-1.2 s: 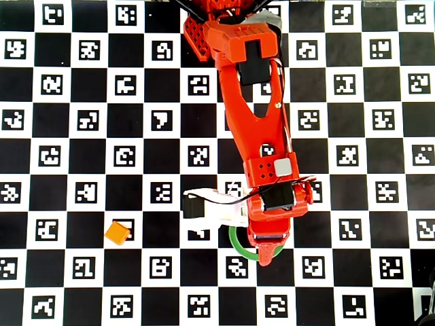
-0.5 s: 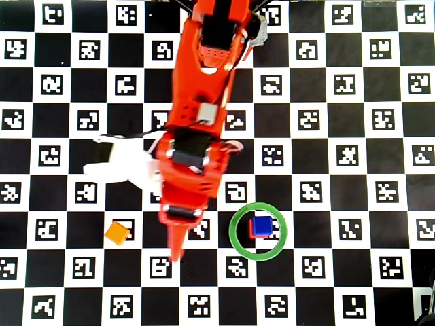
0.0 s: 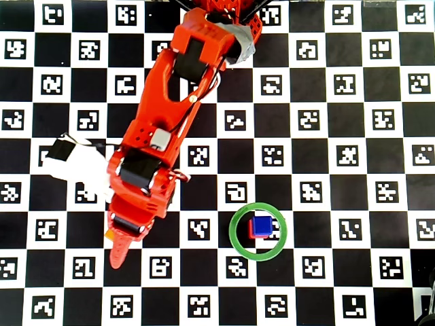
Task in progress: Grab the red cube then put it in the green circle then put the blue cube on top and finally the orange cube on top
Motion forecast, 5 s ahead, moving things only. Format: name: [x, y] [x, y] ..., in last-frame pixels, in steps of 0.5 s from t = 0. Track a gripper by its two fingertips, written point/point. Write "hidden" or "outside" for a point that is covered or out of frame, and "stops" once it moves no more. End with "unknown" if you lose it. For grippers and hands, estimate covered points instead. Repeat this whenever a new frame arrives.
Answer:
red robot gripper: [115, 268]/[135, 221] [99, 269]/[125, 223] [99, 270]/[124, 225] [97, 266]/[123, 225] [99, 260]/[122, 224] [113, 242]/[122, 224] [148, 239]/[154, 221] [183, 237]/[187, 218] [245, 243]/[246, 222] [266, 240]/[266, 220] [271, 238]/[271, 218]

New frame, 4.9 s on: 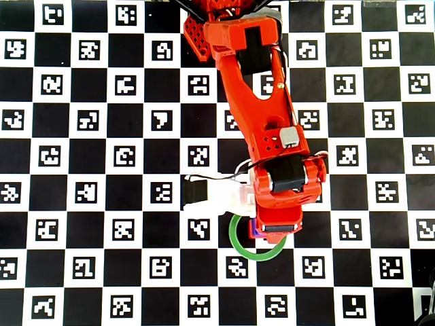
red robot gripper: [272, 238]/[272, 218] [269, 238]/[269, 218] [266, 238]/[266, 217] [268, 240]/[267, 214] [274, 244]/[271, 207] [273, 232]/[269, 193] [246, 162]/[243, 148] [224, 136]/[218, 133] [213, 129]/[208, 126] [215, 122]/[210, 120] [218, 119]/[213, 118]

